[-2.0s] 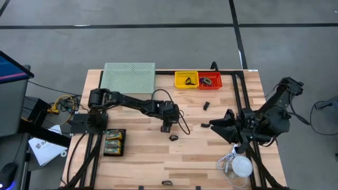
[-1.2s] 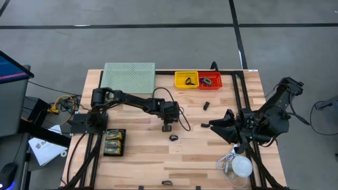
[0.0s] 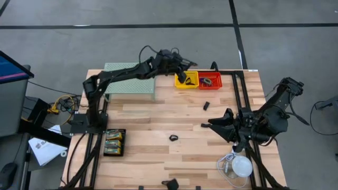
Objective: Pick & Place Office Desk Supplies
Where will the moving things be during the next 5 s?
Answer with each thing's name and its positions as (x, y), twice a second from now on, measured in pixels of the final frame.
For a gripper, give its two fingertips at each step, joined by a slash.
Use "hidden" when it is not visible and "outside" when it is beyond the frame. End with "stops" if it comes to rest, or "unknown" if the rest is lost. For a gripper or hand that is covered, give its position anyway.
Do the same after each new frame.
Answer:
black velcro strap loop: (194, 64) hidden hidden hidden (192, 82) stops
robot's left gripper: (188, 67)/(188, 67) (191, 71)/(191, 71) (187, 77)/(187, 77) (187, 76)/(188, 77) (187, 74)/(189, 78) (188, 75)/(191, 78) (189, 76)/(189, 76) (189, 75)/(192, 78) (191, 76)/(191, 76) (191, 75)/(193, 79) (182, 101)/(183, 111)
robot's right gripper: (210, 125)/(209, 120) (208, 121)/(207, 117) (207, 119)/(206, 115) (207, 119)/(206, 115) (207, 119)/(206, 115) (207, 120)/(206, 115) (207, 120)/(206, 115) (207, 120)/(206, 116) (207, 120)/(206, 116) (208, 122)/(207, 118) (210, 128)/(209, 123)

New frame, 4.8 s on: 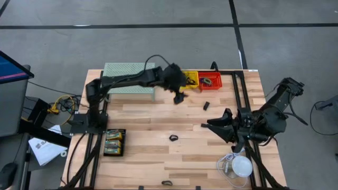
black velcro strap loop: (174, 138) (174, 138) (174, 138) (174, 138) (178, 125) (185, 104) (190, 80) hidden hidden hidden hidden
robot's left gripper: (186, 87)/(188, 96) (174, 122)/(173, 132) (174, 131)/(174, 141) (174, 134)/(175, 142) (178, 134)/(178, 134) (188, 117)/(188, 117) (187, 76)/(187, 76) (194, 56)/(194, 56) (194, 71)/(194, 71) (188, 76)/(188, 76) (186, 75)/(189, 77)
robot's right gripper: (209, 126)/(208, 121) (212, 131)/(210, 126) (212, 135)/(210, 129) (212, 136)/(210, 130) (212, 136)/(210, 130) (212, 135)/(210, 130) (211, 133)/(209, 128) (209, 127)/(208, 122) stops

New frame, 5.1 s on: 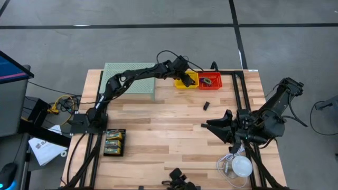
black velcro strap loop: (205, 125) (205, 125) (205, 125) (205, 125) (205, 125) hidden hidden hidden (202, 119) (202, 102) (201, 88)
robot's left gripper: (186, 74)/(189, 77) (193, 70)/(196, 76) (174, 94)/(174, 104) (156, 103)/(160, 111) (161, 104)/(165, 111) (162, 104)/(165, 111) (162, 104)/(165, 112) (163, 106)/(165, 113) (163, 110)/(165, 118) (158, 129)/(161, 135) (158, 134)/(160, 139)
robot's right gripper: (208, 126)/(207, 122) (210, 122)/(210, 118) (206, 138)/(208, 135) (215, 142)/(220, 142) (210, 131)/(215, 132) (208, 125)/(212, 126) (204, 127)/(209, 127) (204, 127)/(209, 128) (203, 122)/(203, 122) (203, 103)/(203, 103) (200, 84)/(200, 84)

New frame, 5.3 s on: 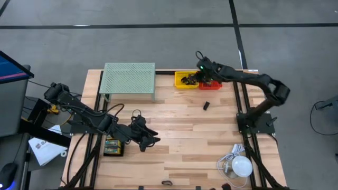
black velcro strap loop: (167, 183) (167, 183) (167, 183) (167, 183) (167, 183) (167, 183) (167, 183) (167, 182) (168, 179) (176, 162) (187, 117)
robot's left gripper: (159, 134)/(161, 139) (159, 134)/(161, 139) (159, 134)/(161, 139) (159, 134)/(161, 139) (144, 156)/(145, 162) (155, 172)/(154, 181) (164, 178)/(162, 187) (165, 179)/(163, 187) (165, 181)/(165, 181) (162, 180)/(162, 180) (190, 107)/(190, 107)
robot's right gripper: (196, 77)/(196, 77) (191, 80)/(191, 80) (187, 78)/(192, 77) (184, 75)/(189, 73) (190, 97)/(194, 92) (198, 101)/(203, 97) (199, 104)/(203, 99) (200, 104)/(204, 100) (200, 104)/(204, 100) (201, 106)/(205, 101) (208, 103)/(211, 99)

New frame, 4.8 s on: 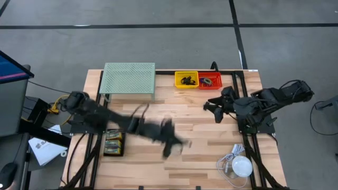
black velcro strap loop: (187, 143) (187, 79) hidden hidden hidden (180, 80) stops
black velcro strap loop: (206, 106) (206, 106) (206, 106) (206, 106) (206, 106) (206, 106) (206, 106) hidden hidden hidden (195, 100)
robot's left gripper: (185, 144)/(185, 144) (183, 82)/(183, 82) (187, 79)/(187, 79) (184, 75)/(184, 75) (184, 74)/(186, 76) (187, 71)/(190, 76) (166, 81)/(168, 87) (167, 92)/(169, 97) (167, 93)/(170, 98) (167, 93)/(169, 98) (163, 105)/(164, 109)
robot's right gripper: (204, 105)/(208, 100) (212, 98)/(216, 94) (213, 93)/(217, 90) (213, 93)/(217, 90) (213, 93)/(217, 90) (216, 103)/(220, 99) (215, 119)/(221, 118) (206, 106)/(212, 106) (203, 109)/(209, 108) (204, 111)/(204, 111) (196, 105)/(196, 105)

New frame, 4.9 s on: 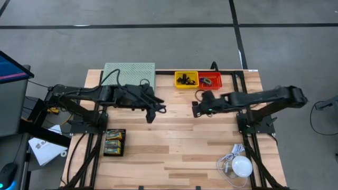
black velcro strap loop: (195, 105) (195, 81) hidden hidden hidden hidden hidden (194, 81) stops
robot's left gripper: (165, 102)/(166, 106) (160, 123)/(162, 126) (163, 120)/(165, 123) (164, 121)/(166, 124) (164, 122)/(166, 124) (164, 123)/(166, 126) (137, 133)/(138, 137) (150, 126)/(150, 130) (139, 112)/(139, 115) (133, 109)/(133, 112) (135, 111)/(136, 114)
robot's right gripper: (196, 108)/(196, 108) (196, 85)/(196, 85) (191, 79)/(191, 79) (191, 81)/(191, 81) (191, 80)/(193, 80) (188, 75)/(192, 75) (187, 85)/(191, 82) (200, 89)/(204, 85) (199, 95)/(203, 91) (201, 102)/(205, 98) (194, 134)/(195, 128)

